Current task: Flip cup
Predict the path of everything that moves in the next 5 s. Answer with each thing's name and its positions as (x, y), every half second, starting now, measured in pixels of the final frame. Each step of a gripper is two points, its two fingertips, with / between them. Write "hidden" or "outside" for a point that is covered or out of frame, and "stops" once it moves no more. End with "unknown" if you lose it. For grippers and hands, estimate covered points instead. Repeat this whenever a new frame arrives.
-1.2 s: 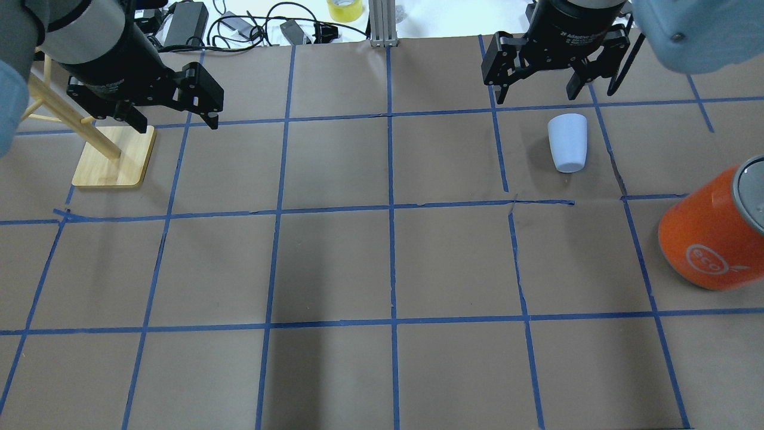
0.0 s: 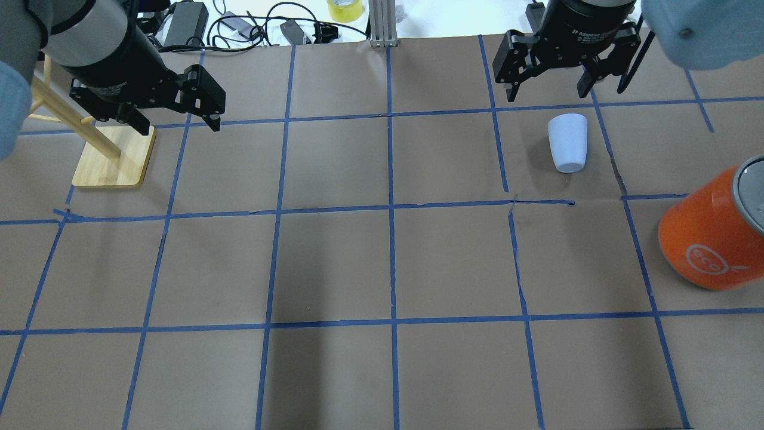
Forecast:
pale blue cup: (568, 142) (568, 142) (568, 142) (568, 142) (568, 143) (518, 143) (460, 143) (405, 145) (388, 162) (371, 180) (366, 187)
robot's right gripper: (514, 95)/(579, 91) (548, 79)/(609, 80) (544, 101)/(590, 102) (548, 131)/(589, 133) (550, 145)/(585, 147) (547, 134)/(582, 136) (475, 129)/(508, 124) (391, 158)/(420, 140) (377, 179)/(389, 148) (378, 193)/(377, 161) (374, 206)/(372, 175)

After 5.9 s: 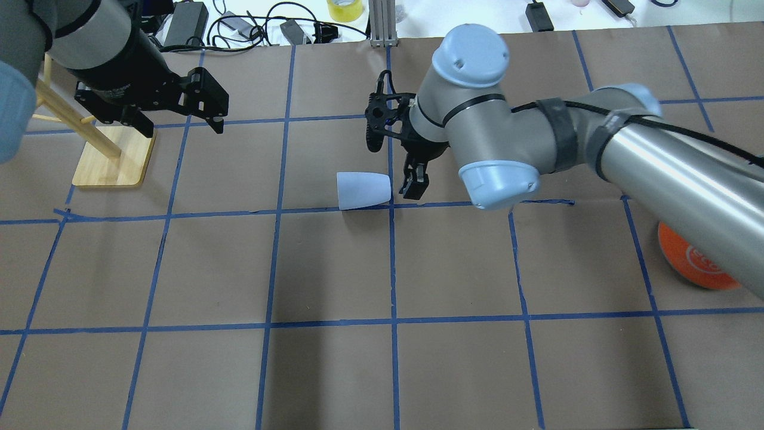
pale blue cup: (363, 191) (363, 191) (363, 191) (363, 191) (363, 191) (363, 191) (363, 190) (366, 187) (369, 184) (362, 178) (341, 152)
robot's left gripper: (155, 132)/(218, 128) (183, 143)/(241, 135) (255, 153)/(299, 139) (299, 171)/(334, 155) (315, 184)/(346, 166) (328, 189)/(357, 168) (336, 191)/(364, 170) (349, 191)/(375, 168) (361, 177)/(372, 167) (365, 167)/(367, 166) (346, 138)/(348, 136)
robot's right gripper: (404, 190)/(407, 147) (473, 170)/(490, 125) (511, 164)/(552, 133) (525, 125)/(589, 117) (530, 87)/(599, 90) (529, 83)/(597, 86) (527, 88)/(594, 90) stops

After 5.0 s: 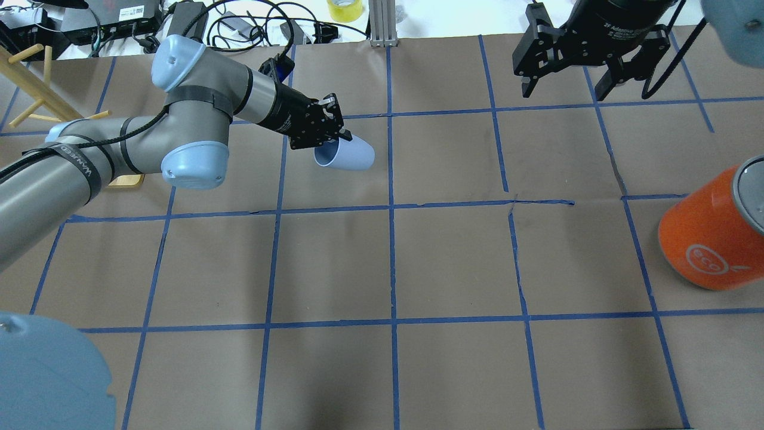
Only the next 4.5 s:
pale blue cup: (345, 153) (284, 139) (253, 131) (225, 124) (220, 127) stops
robot's left gripper: (349, 139)/(351, 137) (296, 127)/(298, 126) (255, 116)/(257, 116) (237, 124)/(239, 125) (229, 130)/(232, 131) (207, 115)/(233, 124) (182, 107)/(232, 114) (141, 113)/(208, 116) (133, 128)/(202, 123) (124, 122)/(194, 115)

